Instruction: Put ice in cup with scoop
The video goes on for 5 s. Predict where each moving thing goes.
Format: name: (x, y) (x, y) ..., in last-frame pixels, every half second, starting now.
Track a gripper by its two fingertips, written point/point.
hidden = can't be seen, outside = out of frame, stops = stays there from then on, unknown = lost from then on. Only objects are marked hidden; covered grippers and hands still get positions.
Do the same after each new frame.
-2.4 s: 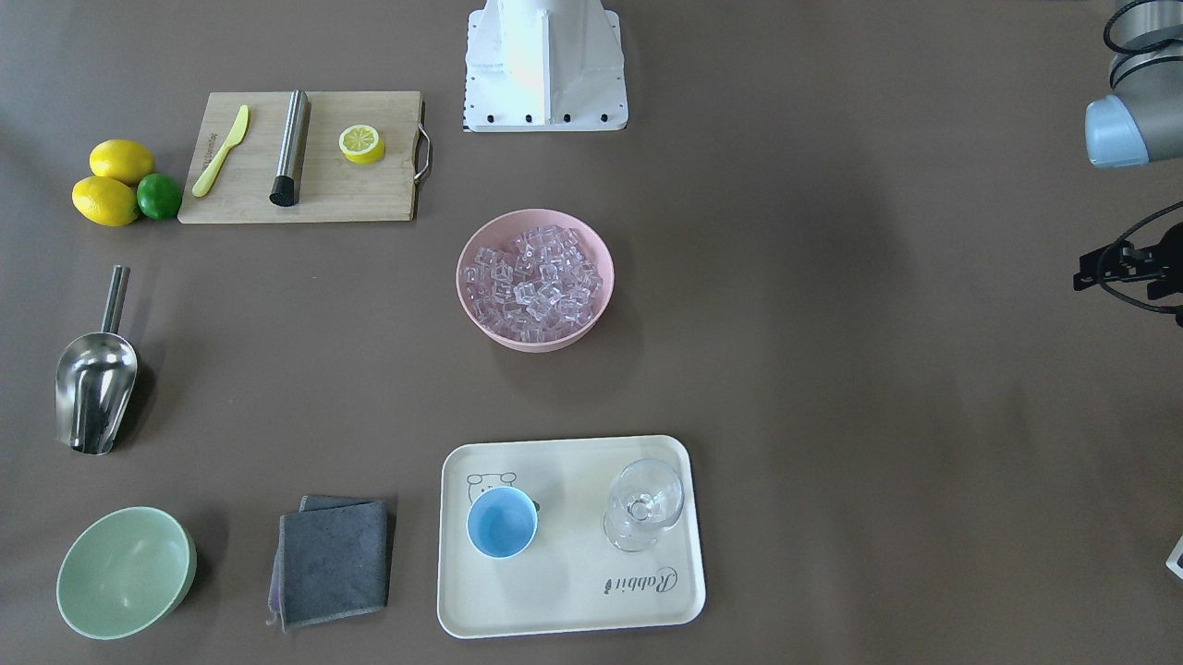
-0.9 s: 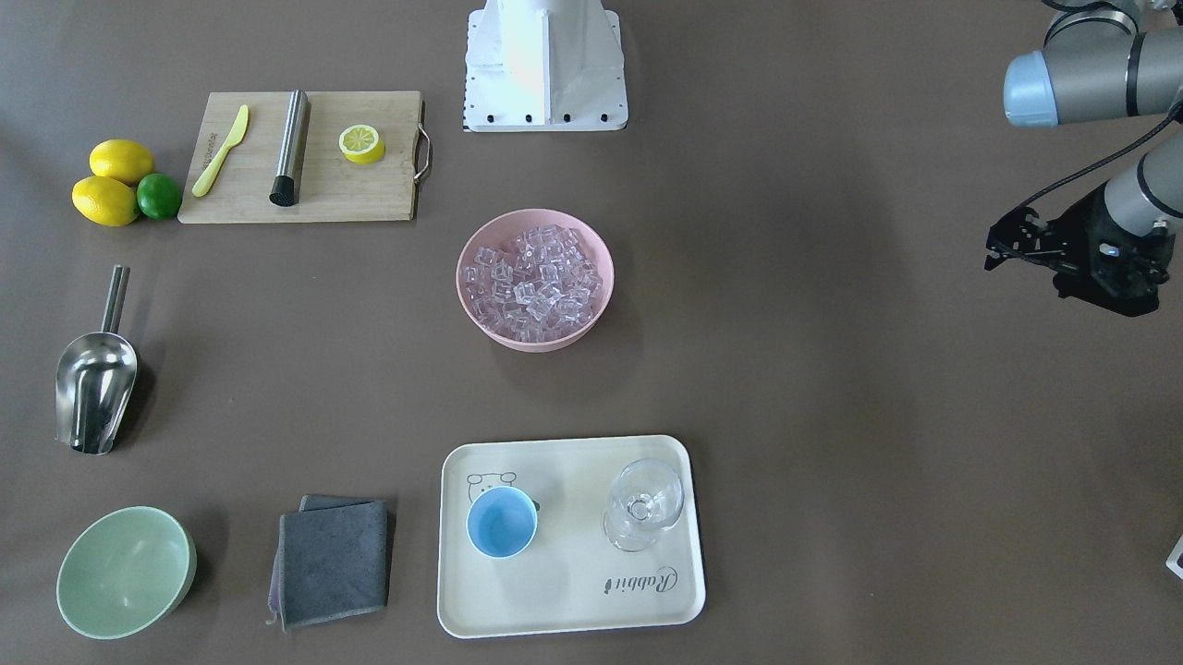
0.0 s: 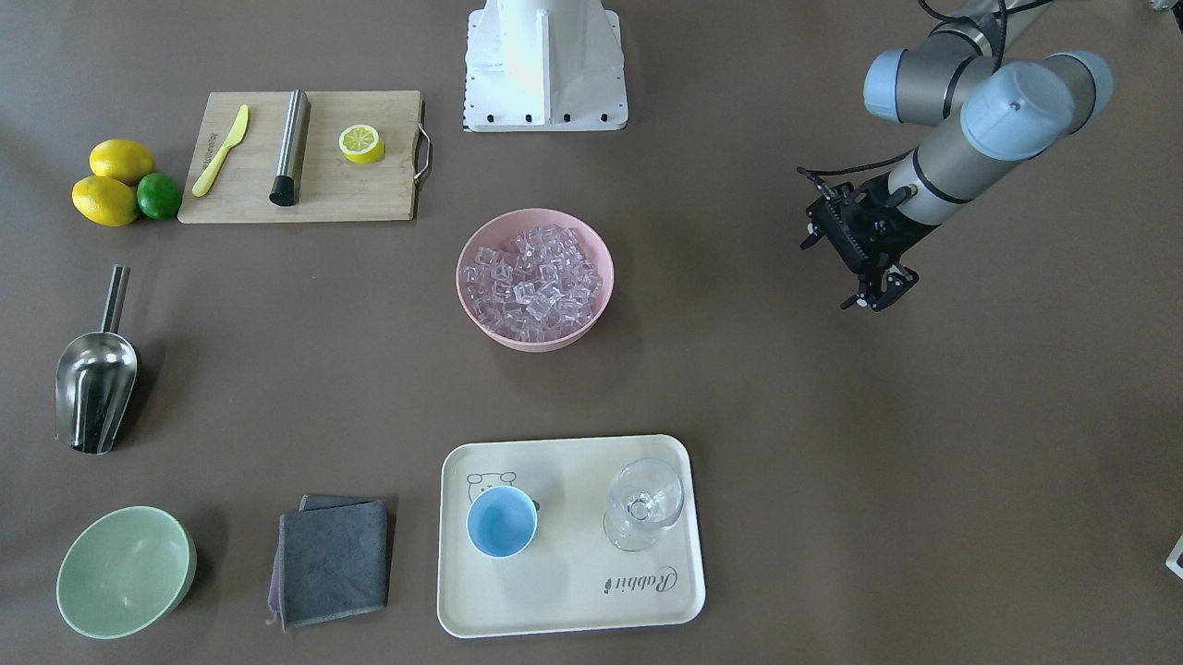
metal scoop: (98, 373) (98, 373) (98, 373) (98, 373) (98, 373) (98, 373) (99, 373) (100, 373) (101, 373) (102, 357) (103, 329)
left gripper: outside outside outside (109, 306)/(114, 281) (113, 304)/(125, 282) (118, 302)/(136, 282) (118, 299)/(138, 283) (115, 295)/(134, 285) (112, 291)/(129, 286) (94, 275)/(111, 270) (67, 249)/(83, 242)
right gripper: (802, 248)/(843, 308) (768, 248)/(802, 308) (734, 248)/(761, 307) (701, 246)/(723, 305) (673, 240)/(690, 299) (644, 233)/(658, 293) (631, 235)/(644, 294) (630, 242)/(642, 300) stops

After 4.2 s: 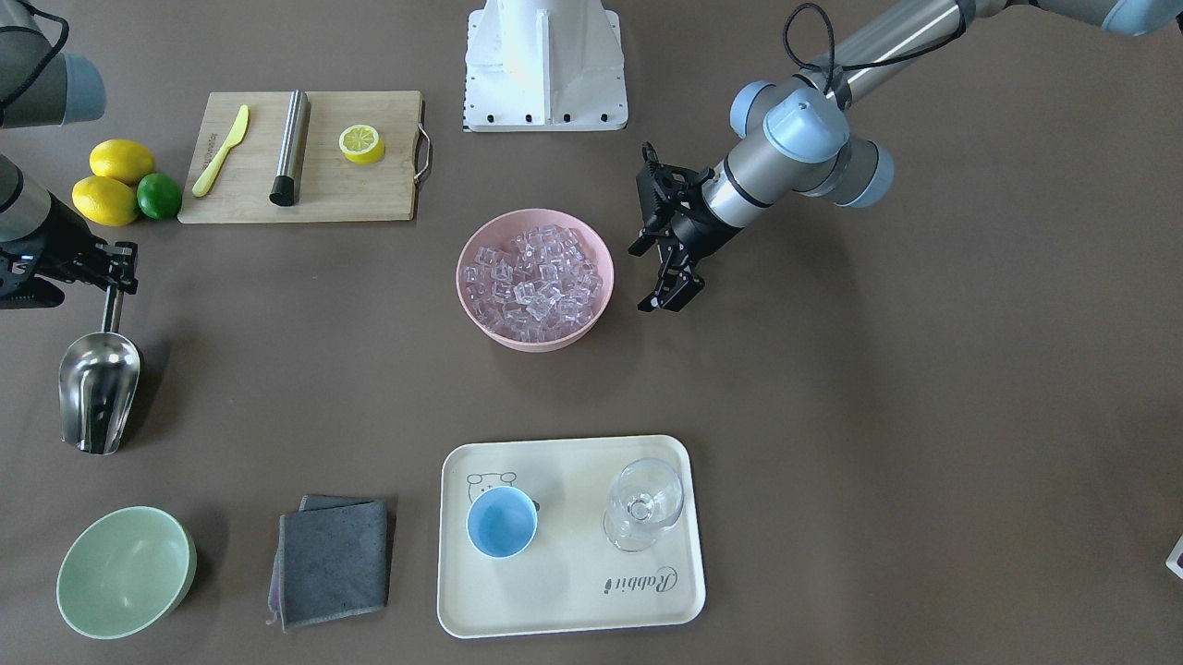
metal scoop: (102, 373) (102, 346) (103, 319) (129, 292) (214, 267) (300, 242) (367, 229) (395, 242) (423, 255) (447, 262) (463, 255)
left gripper: (111, 290)/(128, 286) (84, 265)/(100, 259) (56, 240)/(72, 232) (59, 219)/(74, 209) (136, 208)/(149, 198) (213, 197)/(224, 187) (277, 194)/(286, 183) (311, 205)/(320, 194) (345, 216)/(354, 205) (373, 222)/(382, 211) (389, 218)/(399, 207)

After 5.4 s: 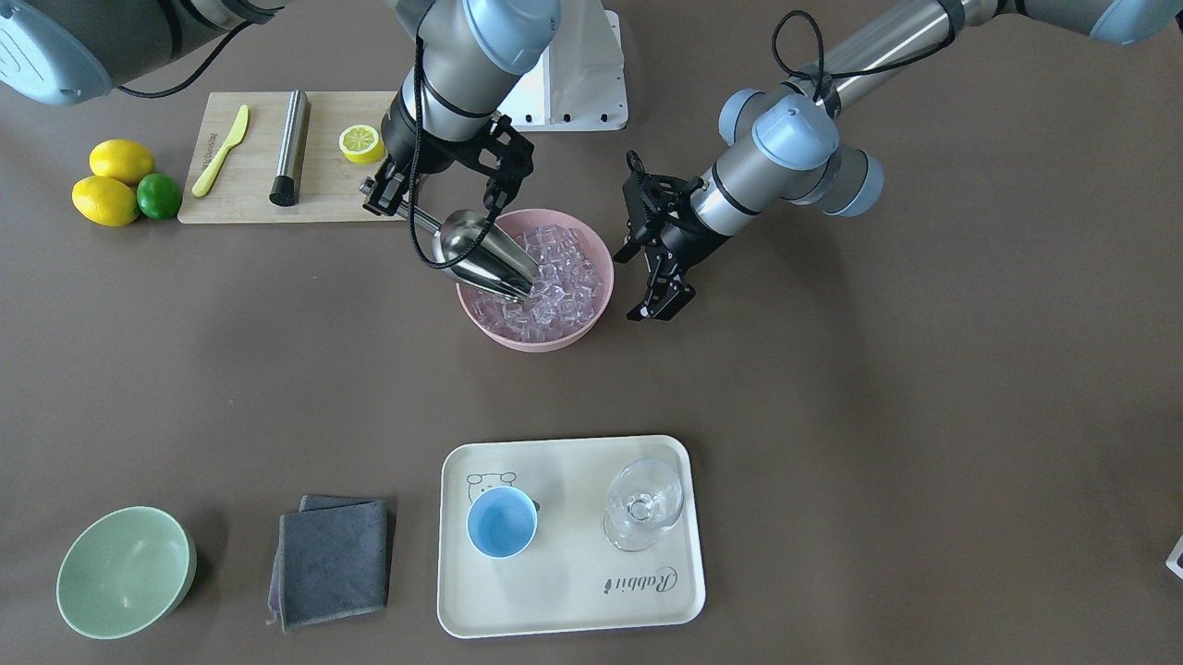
metal scoop: (477, 249) (472, 253) (466, 257) (465, 261) (474, 266) (490, 274) (503, 278) (512, 279) (522, 281) (529, 283) (536, 286)
clear ice cube: (538, 296) (538, 296) (538, 296) (538, 296) (542, 296) (551, 297) (560, 297) (569, 296) (578, 296) (586, 293) (595, 290)
left gripper: (403, 214)/(412, 203) (399, 221)/(408, 210) (395, 228)/(405, 217) (397, 234)/(406, 223) (405, 241)/(414, 230) (418, 251)/(426, 240) (426, 258)/(434, 247) (432, 265)/(438, 254) (437, 271)/(443, 260) (442, 283)/(446, 272) (447, 297)/(449, 284)

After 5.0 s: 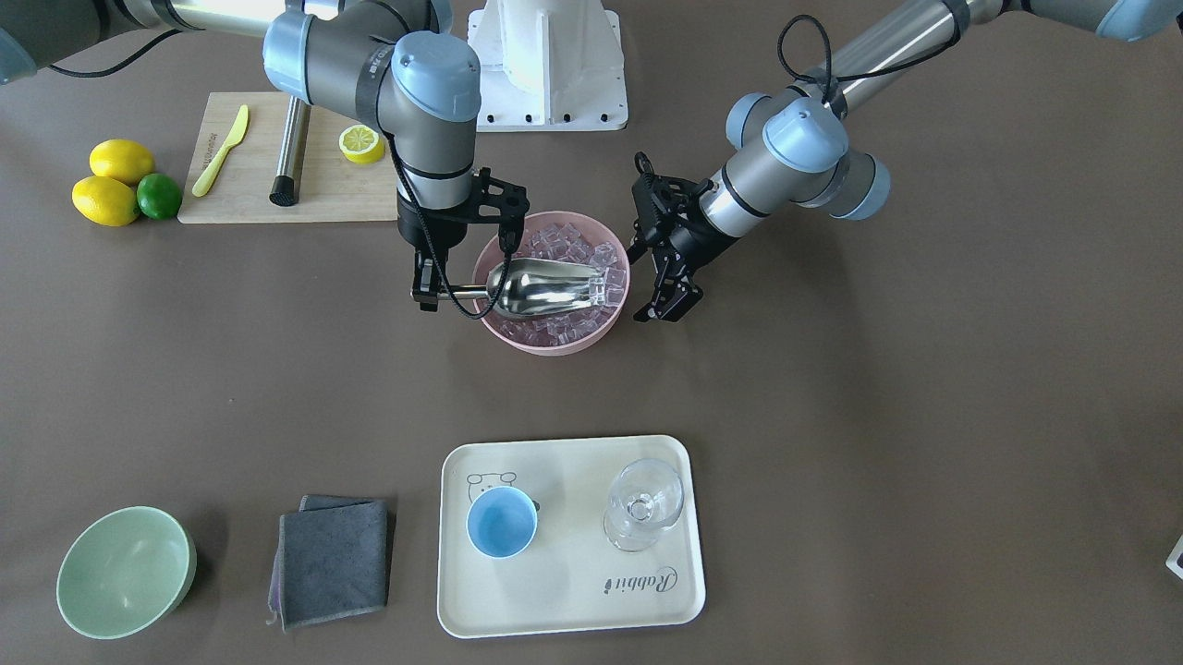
metal scoop: (536, 286) (542, 284) (547, 283) (552, 280) (505, 259) (444, 259) (367, 293) (384, 362) (401, 431) (418, 495) (421, 494)
pink bowl of ice: (551, 283) (555, 285) (560, 288) (564, 290) (566, 291) (570, 292) stops
clear ice cube: (595, 290) (577, 289) (558, 288) (539, 286) (491, 262) (429, 258) (349, 283) hidden hidden hidden hidden
left gripper: (447, 297)/(449, 284) (453, 297)/(454, 284) (458, 296)/(459, 283) (463, 295)/(463, 282) (410, 266)/(412, 254) (348, 252)/(351, 239) (274, 259)/(282, 248) (289, 322)/(297, 310) (304, 384)/(313, 372) (319, 441)/(328, 430) (329, 440)/(338, 429)
right gripper: (627, 259)/(636, 318) (629, 259)/(638, 318) (632, 260)/(640, 318) (634, 260)/(641, 318) (635, 260)/(643, 318) (639, 261)/(646, 319) (645, 263)/(655, 324) (653, 269)/(667, 329) (660, 275)/(678, 335) (672, 280)/(695, 340) (743, 275)/(780, 336)

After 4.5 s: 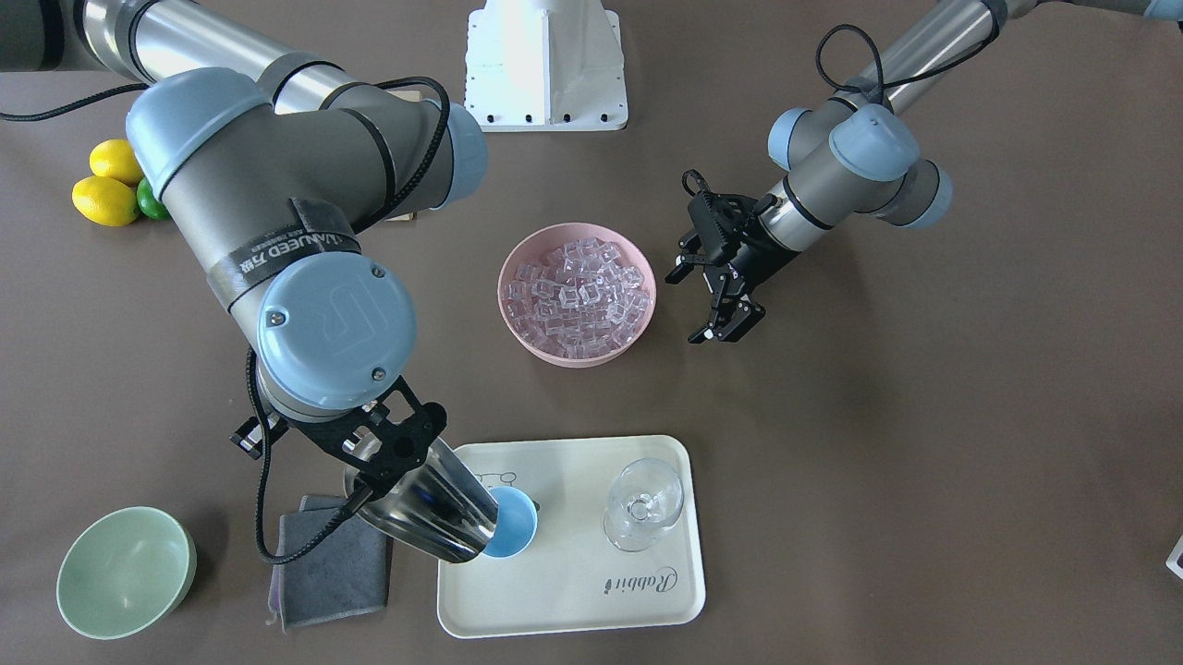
metal scoop: (418, 495) (421, 494) (425, 492) (426, 490) (422, 486) (418, 482) (418, 476) (421, 469) (425, 463) hidden hidden
left gripper: (318, 441)/(327, 430) (328, 440)/(337, 429) (338, 439)/(348, 428) (345, 437)/(354, 426) (341, 433)/(350, 422) (338, 430)/(347, 419) (337, 426)/(346, 415) (339, 422)/(348, 411) (340, 418)/(349, 407) outside outside
right gripper: (667, 281)/(689, 340) (738, 275)/(775, 336) (809, 270)/(860, 333) (860, 266)/(920, 331) outside outside outside outside outside outside outside

